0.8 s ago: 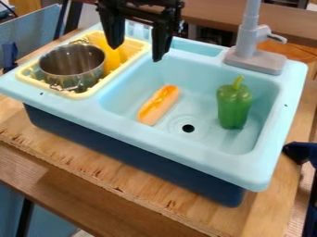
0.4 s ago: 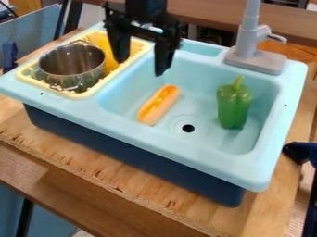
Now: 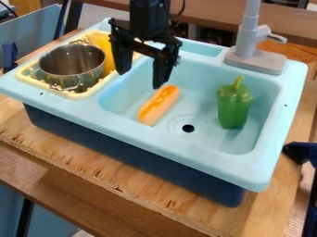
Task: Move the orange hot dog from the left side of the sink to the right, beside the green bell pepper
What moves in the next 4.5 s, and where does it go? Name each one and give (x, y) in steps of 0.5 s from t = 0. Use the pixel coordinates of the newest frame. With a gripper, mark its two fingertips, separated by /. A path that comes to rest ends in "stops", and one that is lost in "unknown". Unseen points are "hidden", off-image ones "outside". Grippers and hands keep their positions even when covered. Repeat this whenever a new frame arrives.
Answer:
orange hot dog: (158, 105) (158, 105) (158, 106) (158, 106) (158, 105) (175, 111) (196, 121) (200, 124) stops
green bell pepper: (234, 105) (234, 105) (234, 105) (234, 105) (234, 105) (234, 105) (238, 107) (244, 109) stops
black robot gripper: (123, 74)/(157, 88) (129, 86)/(159, 100) (136, 99)/(162, 111) (141, 110)/(164, 120) (141, 111)/(162, 119) (157, 118)/(178, 125) (176, 129)/(198, 136) (174, 125)/(199, 133) (164, 111)/(194, 121) (156, 99)/(189, 111)

